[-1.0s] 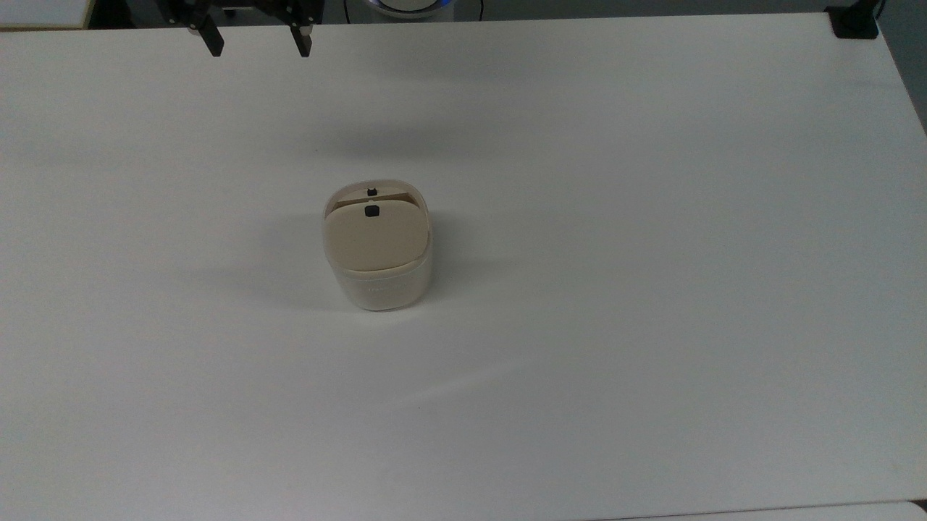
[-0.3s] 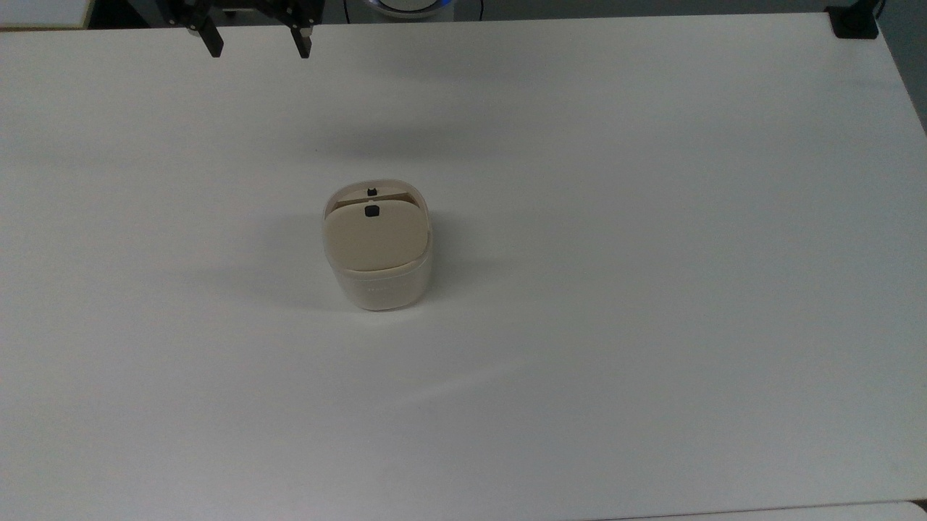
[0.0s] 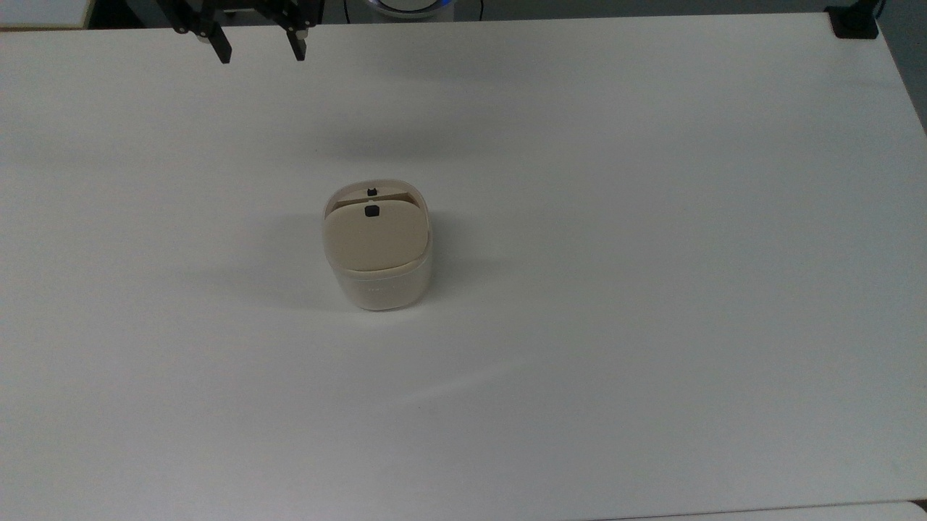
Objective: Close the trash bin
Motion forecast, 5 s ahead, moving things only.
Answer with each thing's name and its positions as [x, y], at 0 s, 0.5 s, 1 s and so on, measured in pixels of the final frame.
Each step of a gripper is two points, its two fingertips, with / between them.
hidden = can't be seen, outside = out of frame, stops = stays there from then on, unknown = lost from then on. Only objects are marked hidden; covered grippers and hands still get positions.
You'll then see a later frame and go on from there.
gripper: [233, 59]/[303, 57] [274, 101]/[275, 101] [322, 181]/[323, 181] [389, 244]/[390, 244] [369, 217]/[370, 217] [379, 211]/[380, 211] [377, 212]/[378, 212] [372, 211]/[373, 211] [373, 213]/[373, 213] [372, 213]/[373, 212] [331, 144]/[355, 141]

